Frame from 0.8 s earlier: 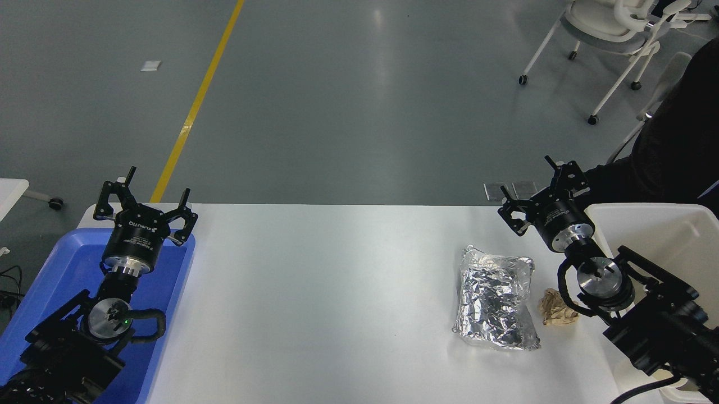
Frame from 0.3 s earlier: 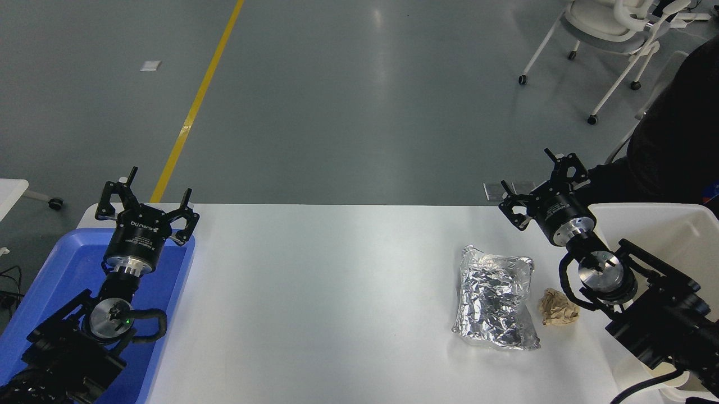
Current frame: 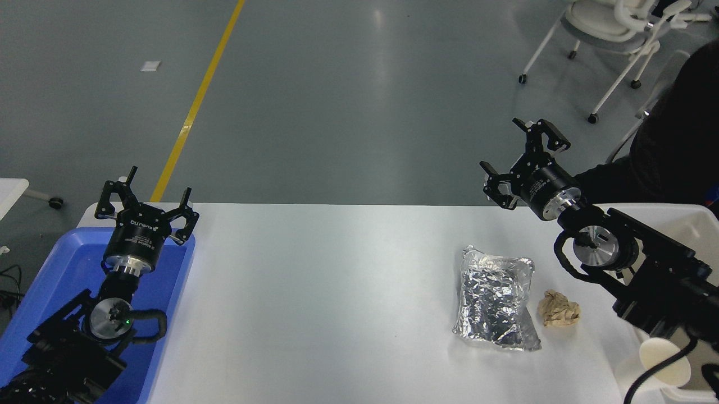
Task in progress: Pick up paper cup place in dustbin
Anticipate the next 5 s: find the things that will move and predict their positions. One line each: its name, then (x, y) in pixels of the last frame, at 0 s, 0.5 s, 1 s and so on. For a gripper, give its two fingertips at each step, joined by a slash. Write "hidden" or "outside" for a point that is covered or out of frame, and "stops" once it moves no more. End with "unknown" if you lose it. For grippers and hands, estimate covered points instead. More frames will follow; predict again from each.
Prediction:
robot's right gripper: (511, 122)/(480, 161) (458, 123)/(470, 162) (465, 182)/(504, 200) (470, 229)/(521, 242) (498, 248)/(557, 260) (629, 274)/(692, 276) outside (717, 346)/outside (668, 353)/(718, 354) (663, 367)/(708, 368) (674, 371)/(674, 371)

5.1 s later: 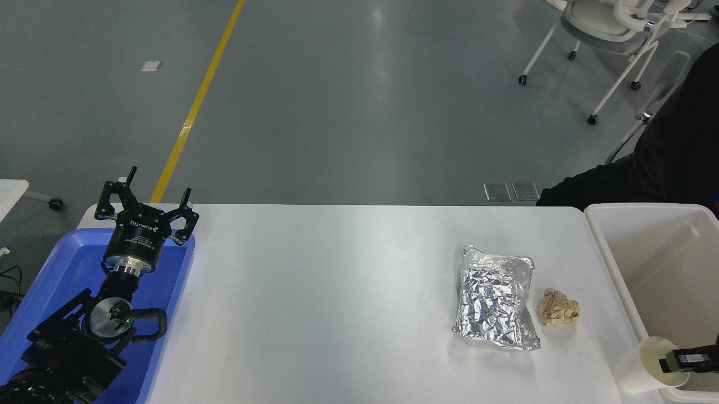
white paper cup: (652, 366) (650, 366) (636, 311) (613, 219) (610, 160) (679, 171) (712, 215) (700, 260) hidden hidden hidden
robot's right gripper: (674, 371)/(674, 371) (675, 370)/(675, 370) (659, 308)/(659, 308) (635, 212)/(635, 212) (625, 149)/(625, 149) outside outside (717, 276)/(717, 276) (692, 285)/outside (670, 263)/(713, 291) (594, 233)/(638, 246)

